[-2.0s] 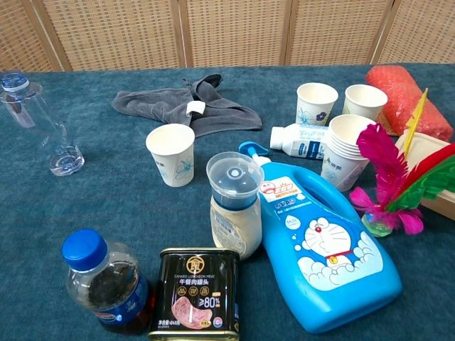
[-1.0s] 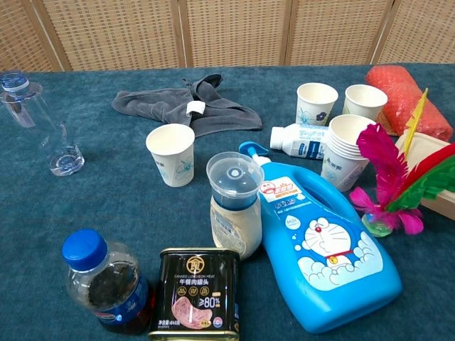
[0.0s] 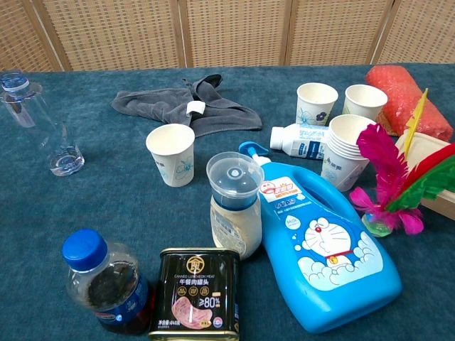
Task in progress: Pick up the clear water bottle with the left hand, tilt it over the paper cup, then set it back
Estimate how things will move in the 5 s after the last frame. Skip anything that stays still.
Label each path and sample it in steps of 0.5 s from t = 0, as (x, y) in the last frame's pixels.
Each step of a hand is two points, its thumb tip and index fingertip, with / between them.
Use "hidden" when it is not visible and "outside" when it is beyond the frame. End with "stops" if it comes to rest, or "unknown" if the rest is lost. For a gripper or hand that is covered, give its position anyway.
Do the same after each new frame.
clear plastic water bottle: (41, 124) (41, 124) (41, 124) (41, 124) (41, 124) (43, 124) (48, 125) (41, 116) (28, 90) (54, 84) (73, 85)
five-fingered robot hand: outside outside outside (12, 123)/(6, 94) (32, 121)/(39, 91) (35, 117)/(46, 92) (50, 116)/(66, 96) (49, 114)/(64, 96) (38, 93)/(59, 77) (64, 87)/(84, 76) (81, 91)/(100, 72)

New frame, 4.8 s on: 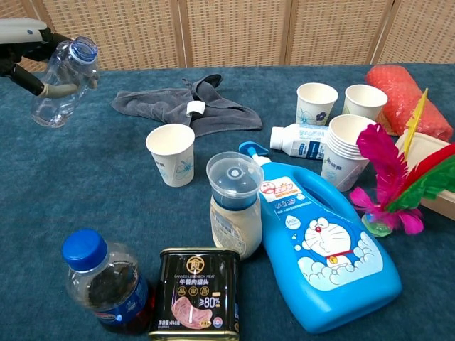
clear plastic water bottle: (67, 83) (81, 87) (88, 91) (97, 93) (110, 94) (111, 97) (110, 98) (114, 96) (121, 93) (124, 94) (127, 94)
five-fingered robot hand: (75, 88)/(96, 75) (90, 95)/(107, 68) (97, 103)/(115, 69) (105, 107)/(126, 73) (117, 110)/(140, 76) (117, 113)/(144, 82) (114, 116)/(144, 86) (116, 114)/(148, 86) (120, 111)/(154, 85) (121, 111)/(156, 87) (123, 110)/(158, 87)

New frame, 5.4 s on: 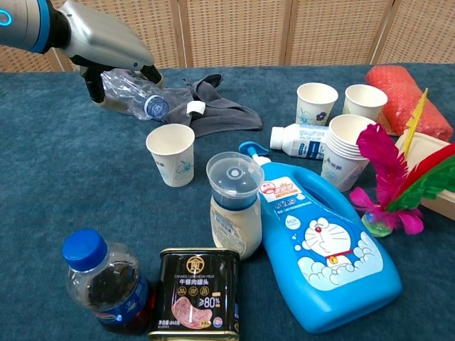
clear plastic water bottle: (132, 92) (134, 93) (136, 92) (133, 94) (124, 100) (108, 98) (84, 89) (26, 93) hidden hidden (8, 133)
five-fingered robot hand: (126, 107)/(162, 85) (127, 107)/(164, 87) (128, 105)/(166, 86) (126, 108)/(163, 88) (122, 116)/(155, 90) (114, 111)/(140, 81) (95, 94)/(115, 69) (30, 87)/(44, 67) outside outside (6, 124)/(32, 107)

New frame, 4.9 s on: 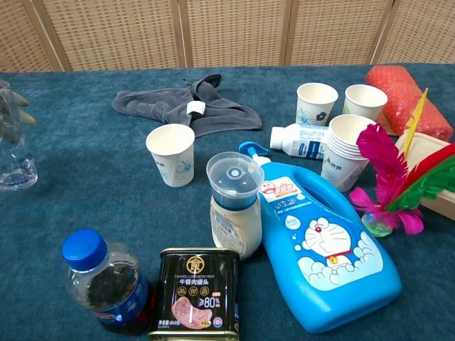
clear plastic water bottle: (5, 130) (15, 142) (13, 149) (11, 152) (11, 153) (13, 151) (17, 148) (22, 145) (26, 146) (27, 146) (31, 145)
five-fingered robot hand: (0, 120)/(27, 103) (18, 136)/(43, 120) (14, 142)/(40, 128) (9, 140)/(36, 129) (9, 139)/(36, 129) (5, 133)/(35, 126) (9, 131)/(39, 122) (13, 130)/(44, 119) (18, 134)/(48, 120) (21, 133)/(50, 116) (27, 133)/(54, 114)

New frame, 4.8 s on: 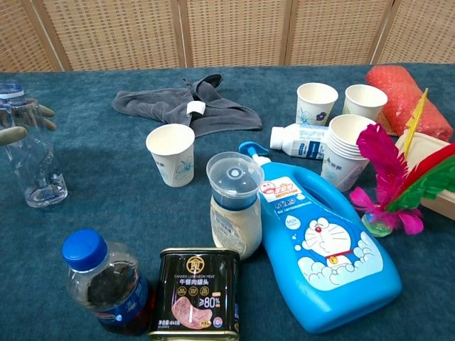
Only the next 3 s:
clear plastic water bottle: (29, 144) (33, 147) (36, 145) (33, 147) (31, 152) stops
five-fingered robot hand: (25, 131)/(53, 114) (29, 136)/(57, 115) (22, 132)/(52, 112) (9, 132)/(43, 113) outside outside outside

